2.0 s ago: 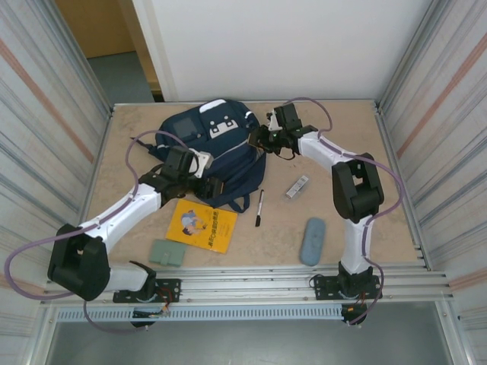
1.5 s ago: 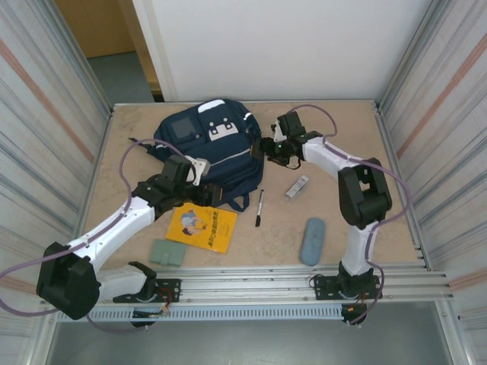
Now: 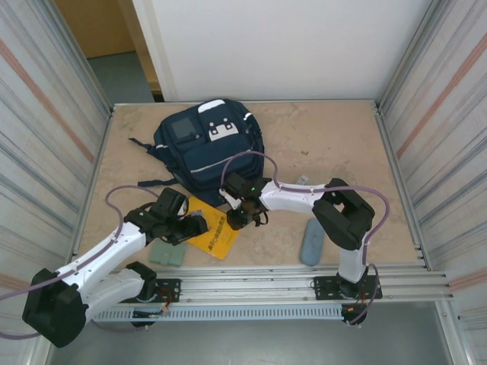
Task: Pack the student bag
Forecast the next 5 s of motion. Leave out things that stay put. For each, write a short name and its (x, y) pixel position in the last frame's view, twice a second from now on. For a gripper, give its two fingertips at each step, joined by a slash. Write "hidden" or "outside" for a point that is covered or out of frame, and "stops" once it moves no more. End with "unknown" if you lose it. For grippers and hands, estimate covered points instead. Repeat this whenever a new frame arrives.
yellow picture book: (207, 228) (226, 246) (228, 247) (228, 248) (232, 242) (231, 242) (230, 242) (227, 240) (227, 220) (228, 188) (229, 164)
left gripper: (202, 231)/(204, 220) (212, 242)/(217, 229) (212, 252)/(217, 241) (213, 255)/(218, 246) (223, 243)/(229, 233) (213, 255)/(219, 246) (216, 253)/(222, 244) (215, 248)/(221, 240) (215, 232)/(221, 223) (217, 208)/(223, 198) (221, 188)/(227, 177)
right gripper: (229, 221)/(235, 229) (244, 243)/(250, 255) (247, 243)/(252, 255) (246, 244)/(250, 258) (244, 247)/(249, 260) (245, 244)/(250, 256) (242, 239)/(247, 250) (240, 238)/(245, 248) (242, 224)/(251, 237) (245, 200)/(259, 217) (248, 181)/(263, 203)

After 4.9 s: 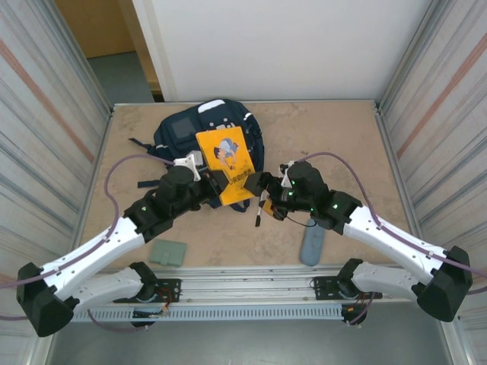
navy blue backpack: (211, 152) (211, 152) (211, 152) (211, 152) (211, 152) (211, 152) (210, 151) (214, 154) (221, 159) (225, 162) (227, 161)
yellow picture book: (228, 165) (233, 161) (242, 157) (266, 152) (293, 151) (305, 160) (296, 172) (277, 176) (256, 174) (242, 161) (234, 148)
left gripper: (221, 189)/(227, 179) (224, 182)/(229, 172) (228, 177)/(232, 168) (233, 185)/(238, 173) (233, 193)/(240, 180) (231, 190)/(239, 181) (233, 177)/(239, 171) (231, 165)/(235, 161) (229, 157)/(233, 152) (228, 153)/(232, 149) (227, 154)/(231, 149)
right gripper: (246, 182)/(263, 205) (255, 173)/(263, 196) (266, 165)/(267, 186) (282, 163)/(285, 180) (301, 164)/(306, 176) (313, 173)/(318, 183) (306, 182)/(311, 191) (289, 183)/(293, 191) (266, 178)/(270, 185) (248, 163)/(251, 171) (239, 151)/(242, 159)

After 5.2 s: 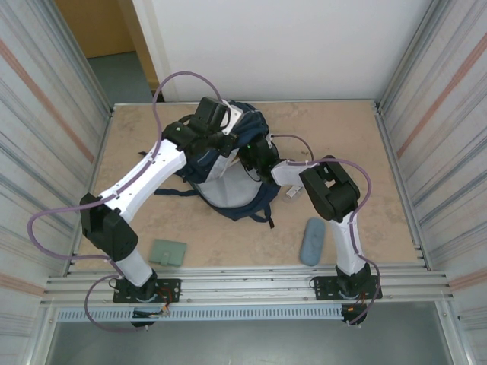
navy blue backpack: (228, 160) (222, 162) (219, 161) (216, 161) (215, 160) (215, 160) (215, 160) (216, 161) (217, 162) (215, 163) (211, 164)
white pen with black cap: (266, 211) (260, 213) (256, 214) (255, 215) (255, 215) (262, 215) (273, 216) (282, 216) stops
left gripper: (227, 154)/(231, 150) (216, 155)/(221, 151) (212, 160)/(217, 155) (203, 174)/(208, 163) (188, 179)/(193, 167) (181, 178)/(186, 166) (184, 175)/(188, 165) (187, 177)/(191, 167) (194, 197)/(199, 187) (191, 205)/(196, 194) (182, 204)/(188, 193)
right gripper: (239, 151)/(242, 159) (245, 150)/(245, 169) (242, 146)/(257, 162) (246, 183)/(253, 197) (245, 209)/(250, 221) (250, 217)/(255, 228) (262, 217)/(266, 228) (267, 215)/(271, 225) (245, 196)/(249, 206) (236, 188)/(240, 198) (236, 187)/(240, 197)

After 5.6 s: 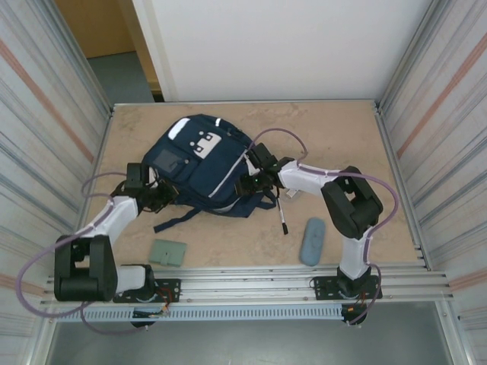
left gripper: (170, 202)/(177, 192) (173, 212)/(181, 198) (175, 221)/(186, 205) (179, 215)/(190, 195) (179, 215)/(190, 195) (178, 217)/(189, 197) (179, 217)/(189, 198) (178, 217)/(187, 198) stops
right gripper: (236, 186)/(240, 195) (225, 200)/(232, 212) (214, 215)/(225, 229) (192, 243)/(204, 253) (187, 221)/(198, 233) (187, 214)/(198, 231) (191, 212)/(199, 230) (187, 222)/(195, 235) (183, 231)/(192, 240) (181, 229)/(188, 235) (182, 215)/(187, 221)

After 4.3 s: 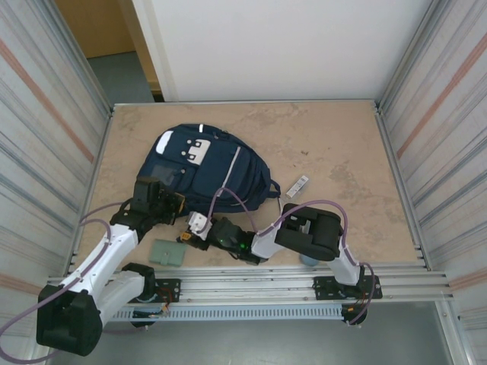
navy blue backpack: (202, 170) (202, 170) (202, 170) (204, 170) (201, 168) (196, 161) (205, 157) (202, 159) (199, 152) (198, 155) (195, 161)
left gripper: (176, 217)/(184, 198) (177, 217)/(186, 198) (177, 217)/(186, 198) (178, 217)/(187, 198) (170, 217)/(179, 197) (157, 201)/(169, 182) (160, 186)/(177, 161) (183, 217)/(199, 199) (181, 193)/(192, 185) (179, 197)/(197, 182) (172, 225)/(194, 204)
right gripper: (180, 236)/(189, 243) (181, 217)/(186, 224) (183, 211)/(188, 217) (191, 209)/(196, 212) (214, 204)/(218, 206) (231, 204)/(234, 222) (221, 206)/(228, 221) (212, 210)/(221, 223) (231, 194)/(239, 205) (214, 200)/(222, 212) (202, 208)/(210, 221)

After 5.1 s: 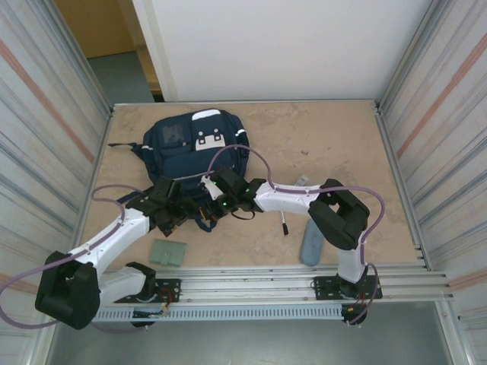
navy blue backpack: (195, 162) (195, 166) (204, 161) (213, 157) (221, 153) (221, 157) (222, 155) (224, 157) stops
left gripper: (170, 232)/(193, 209) (167, 226)/(187, 200) (171, 218)/(192, 195) (174, 211)/(196, 189) (177, 204)/(198, 186) (177, 203)/(193, 190) (183, 200)/(194, 189) (204, 199)/(214, 187) (224, 195)/(233, 184) (239, 191)/(247, 182) (234, 189)/(240, 181)
right gripper: (200, 210)/(208, 224) (196, 216)/(203, 230) (205, 208)/(212, 221) (214, 201)/(222, 213) (221, 196)/(229, 207) (221, 202)/(231, 214) (263, 181)/(266, 190) (268, 174)/(272, 186) (286, 171)/(288, 182) (298, 167)/(298, 178) (280, 162)/(282, 173)

